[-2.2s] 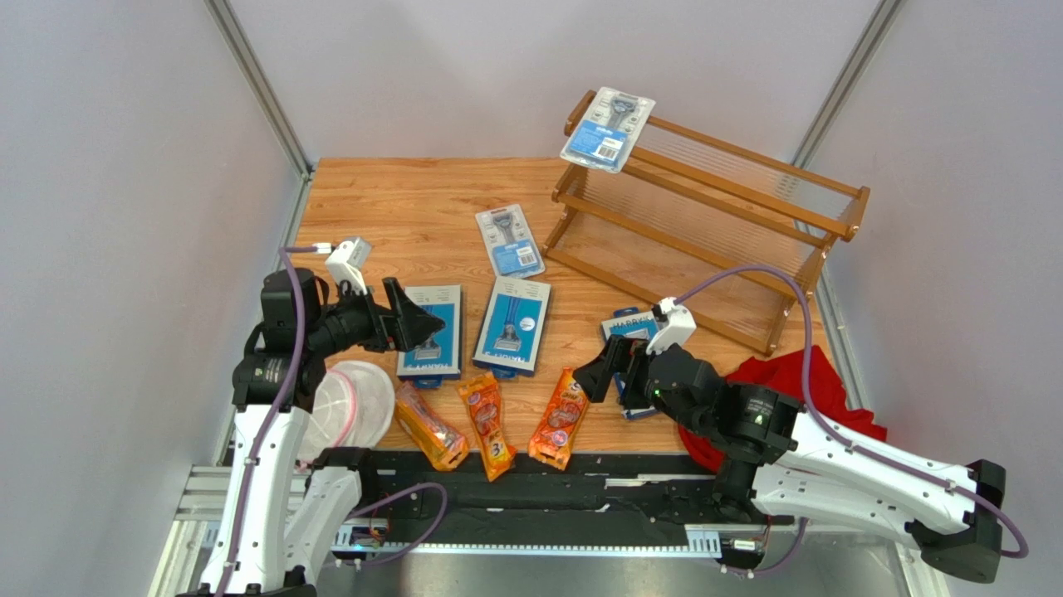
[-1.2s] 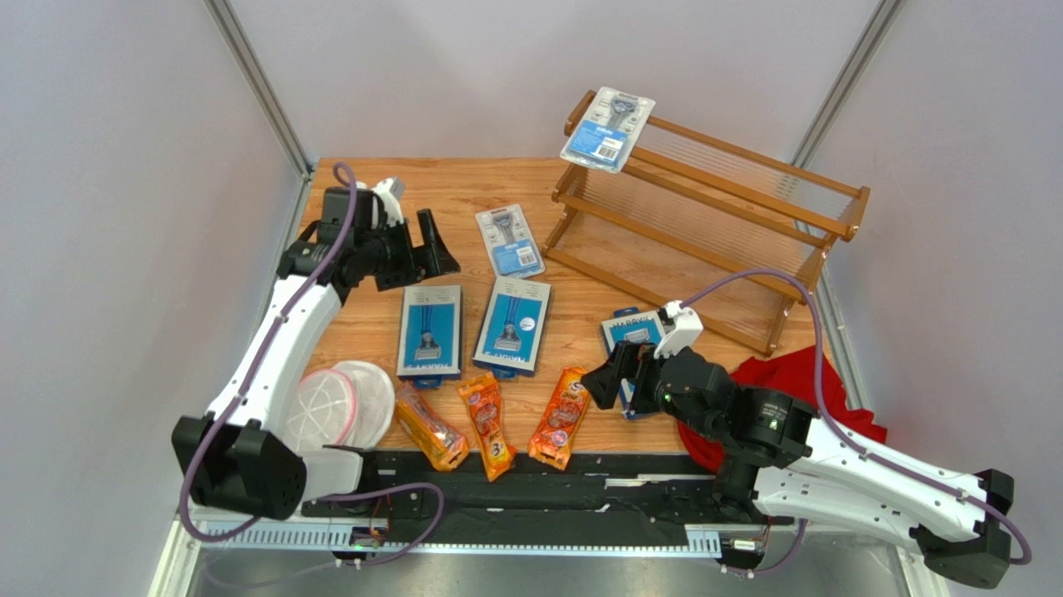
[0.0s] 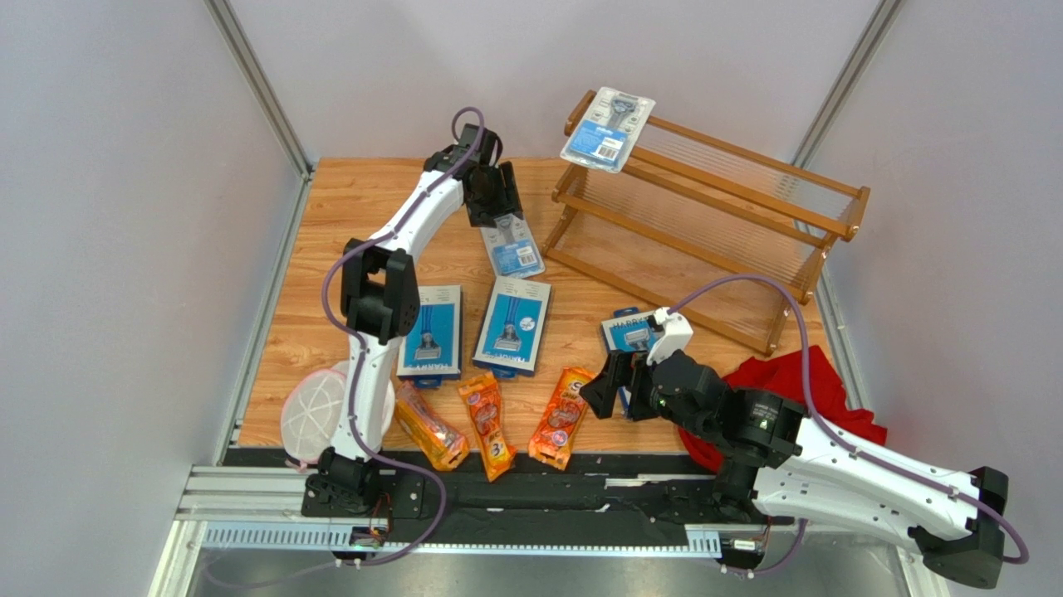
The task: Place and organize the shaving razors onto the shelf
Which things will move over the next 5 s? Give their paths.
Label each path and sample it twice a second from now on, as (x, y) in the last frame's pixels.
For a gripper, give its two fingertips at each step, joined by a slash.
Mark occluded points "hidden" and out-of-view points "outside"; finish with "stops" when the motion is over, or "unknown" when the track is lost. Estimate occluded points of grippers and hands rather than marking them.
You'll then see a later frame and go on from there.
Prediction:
light blue razor blister pack: (510, 242) (510, 242) (509, 242) (501, 239) (481, 228) (480, 259) (486, 322) (494, 342) (521, 348) (533, 342) (539, 340)
robot's left gripper: (496, 225)/(522, 216) (501, 238)/(519, 232) (502, 237)/(512, 235) (500, 231)/(502, 230) (474, 211)/(476, 210) (475, 250)/(478, 249) (486, 322)/(488, 321) (493, 333)/(495, 333) (526, 338)/(529, 338) (536, 331)/(539, 331) (538, 328)/(541, 327)
robot's right gripper: (583, 391)/(626, 385) (586, 389)/(629, 384) (592, 389)/(636, 383) (594, 390)/(637, 385) (591, 387)/(634, 382) (575, 385)/(614, 380) (551, 390)/(584, 388) (523, 405)/(557, 401) (513, 398)/(542, 396) (529, 382)/(544, 384) (536, 380)/(541, 381)

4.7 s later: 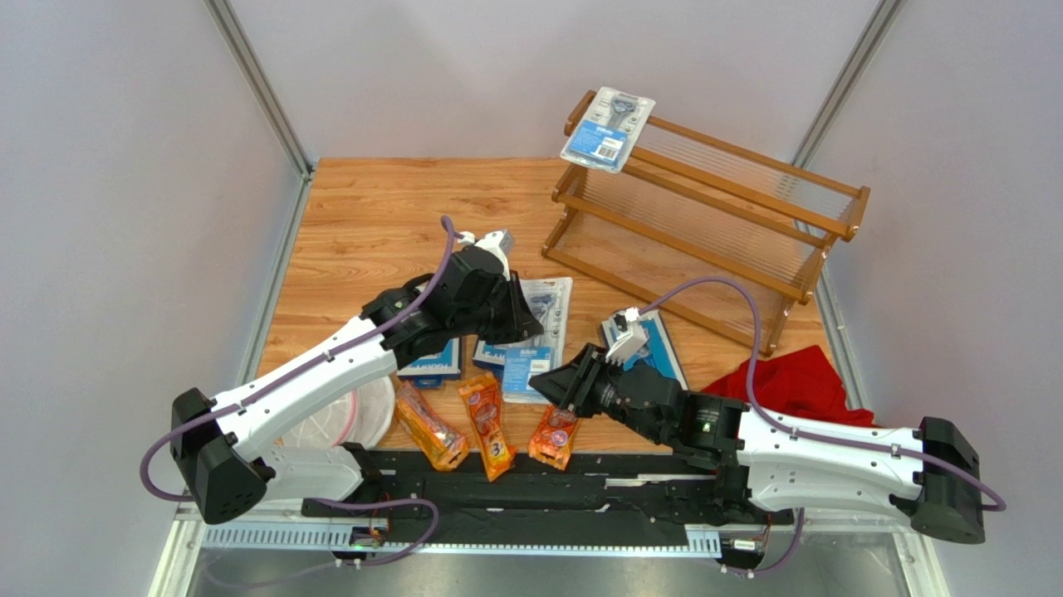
light blue razor blister pack: (536, 340) (541, 340) (548, 345) (550, 350) (530, 336) (512, 292) (515, 239) (536, 187) (618, 137) (664, 123) (679, 131)
robot's left gripper: (538, 329)/(541, 329) (540, 327)/(542, 327) (509, 320)/(548, 319) (438, 313)/(490, 312) (409, 346)/(459, 344) (404, 356)/(454, 352) (410, 362)/(459, 360) (419, 370)/(467, 368) (423, 377)/(470, 375) (424, 383)/(469, 381) (423, 389)/(468, 387)
robot's right gripper: (532, 380)/(541, 382) (539, 380)/(544, 381) (545, 386)/(551, 387) (550, 392)/(556, 392) (532, 380)/(538, 379) (522, 348)/(528, 345) (524, 292)/(531, 291) (546, 227)/(553, 227) (617, 176)/(623, 178) (663, 152)/(667, 156) (678, 155)/(681, 160)

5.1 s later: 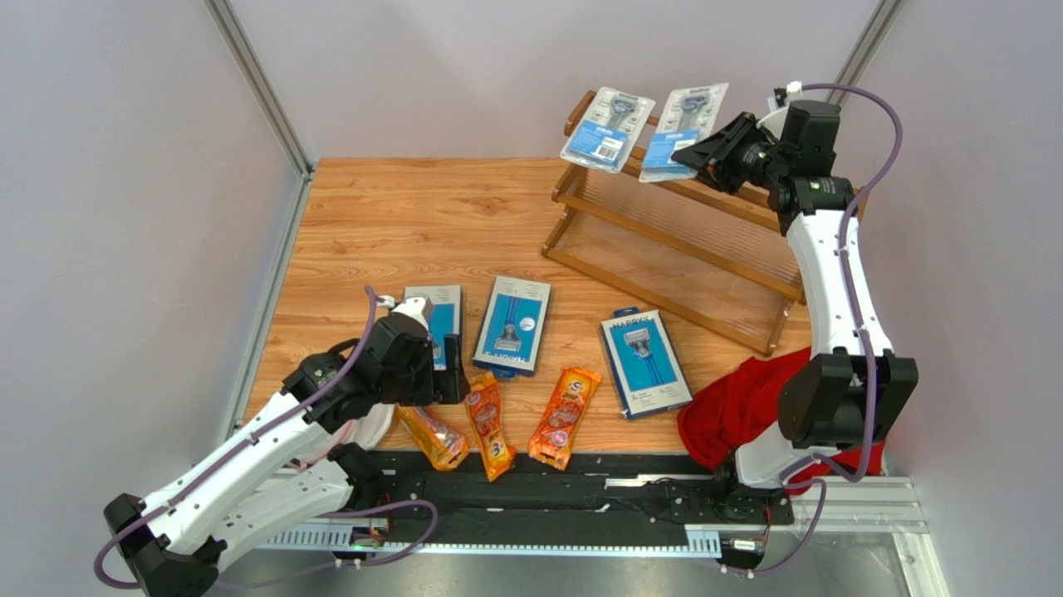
robot's left gripper: (423, 389)/(468, 387) (423, 389)/(468, 388) (423, 389)/(468, 388) (423, 389)/(468, 388) (423, 392)/(467, 390) (426, 395)/(471, 393) (441, 404)/(484, 401) (458, 409)/(499, 406) (470, 419)/(502, 417) (488, 416)/(495, 415) (497, 401)/(503, 401)
robot's right gripper: (677, 155)/(680, 160) (671, 152)/(675, 161) (664, 154)/(678, 179) (670, 148)/(691, 183) (678, 163)/(703, 197) (681, 223)/(710, 251) (638, 308)/(669, 327) (595, 361)/(629, 372) (575, 385)/(612, 392) (556, 413)/(596, 413) (520, 430)/(561, 426)

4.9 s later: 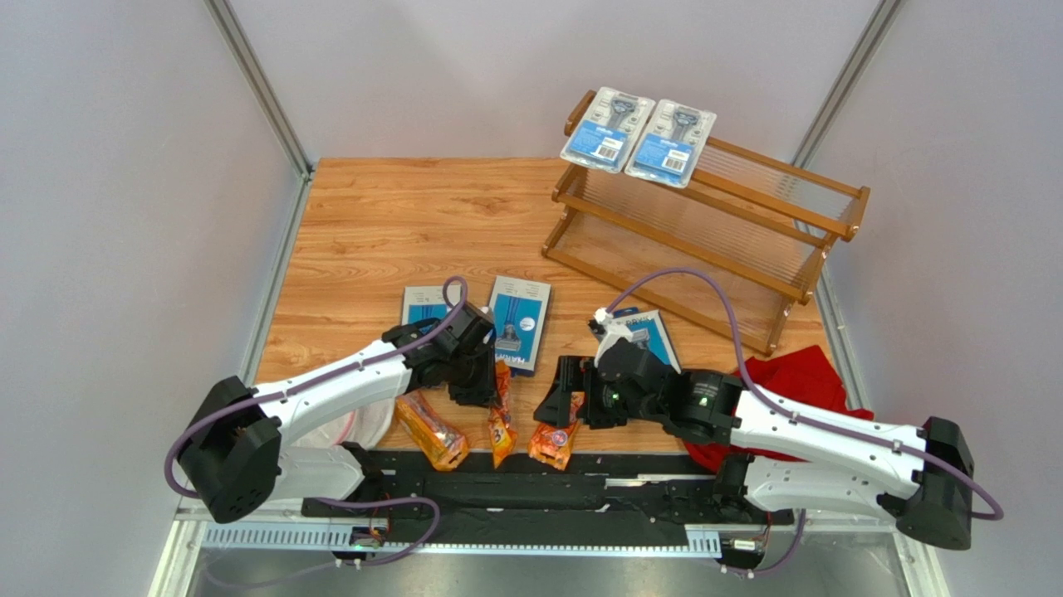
orange razor bag: (498, 413) (502, 408) (506, 404) (507, 401) (507, 400) (517, 395) (539, 374) (595, 323) (646, 247) (681, 192) (721, 159)
robot's left gripper: (494, 405)/(500, 404) (498, 399)/(504, 398) (499, 395)/(504, 395) (494, 395)/(509, 393) (475, 396)/(514, 391) (463, 384)/(504, 380) (462, 369)/(502, 365) (471, 370)/(510, 369) (476, 377)/(514, 375) (475, 381)/(513, 380) (473, 388)/(511, 386)
robot's right gripper: (536, 416)/(575, 414) (500, 435)/(541, 429) (497, 432)/(521, 429) (511, 426)/(514, 426) (511, 426)/(515, 425) (518, 426)/(522, 426) (543, 406)/(546, 406) (592, 362)/(596, 362) (649, 289)/(652, 290) (665, 235)/(668, 237) (704, 191)/(707, 193)

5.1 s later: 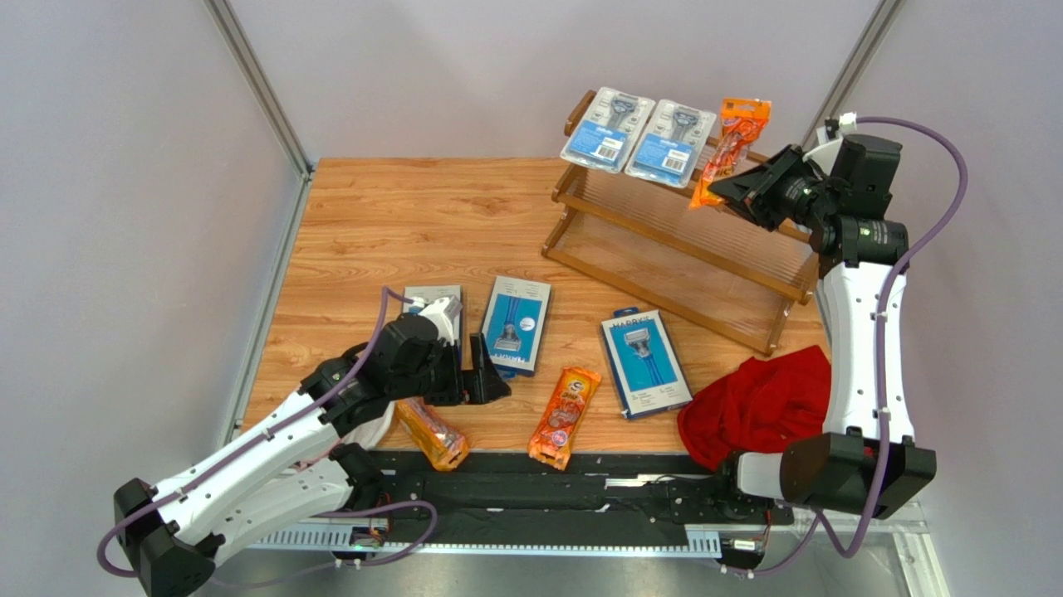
robot's left gripper: (471, 391)/(509, 389) (468, 391)/(505, 389) (465, 394)/(502, 392) (461, 398)/(498, 396) (461, 398)/(498, 396) (461, 398)/(498, 396) (461, 398)/(497, 396) (460, 398)/(497, 397) (459, 399)/(496, 398) (469, 406)/(507, 406) (508, 398)/(549, 404)
robot's right gripper: (715, 186)/(716, 188) (722, 173)/(723, 176) (716, 169)/(718, 174) (713, 162)/(719, 180) (712, 153)/(723, 185) (713, 154)/(728, 191) (708, 152)/(723, 189) (704, 154)/(722, 193) (710, 162)/(730, 200) (701, 232)/(726, 264) (677, 324)/(706, 352)

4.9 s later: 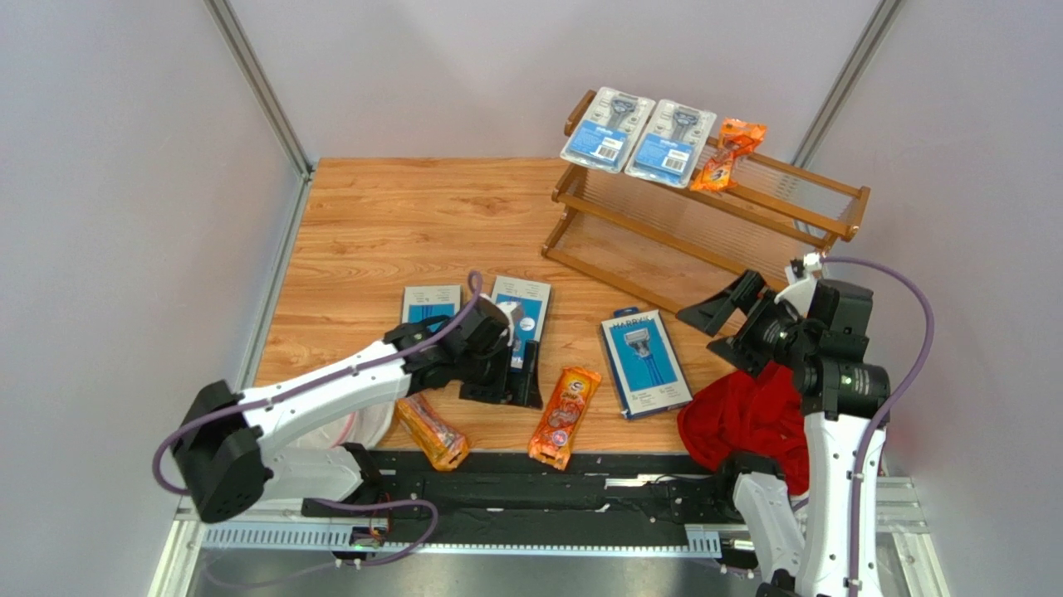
orange razor bag: (563, 418) (563, 418) (563, 418) (559, 416) (555, 410) (568, 384) (576, 378) (576, 371) (581, 370) (587, 368) (593, 368)
robot's left gripper: (500, 400)/(540, 405) (545, 390)/(588, 400) (551, 395)/(591, 407) (558, 392)/(576, 398) (566, 391)/(570, 392) (576, 364)/(581, 365) (590, 354)/(594, 354) (588, 350)/(592, 351) (595, 346)/(600, 346) (595, 340)/(600, 340) (562, 339)/(600, 340)
robot's right gripper: (680, 313)/(709, 341) (667, 355)/(694, 384) (663, 362)/(687, 391) (660, 367)/(684, 396) (660, 370)/(683, 398) (645, 377)/(670, 401) (587, 383)/(619, 399) (567, 376)/(593, 386) (563, 380)/(582, 387) (577, 379)/(583, 382) (582, 380)/(588, 382)

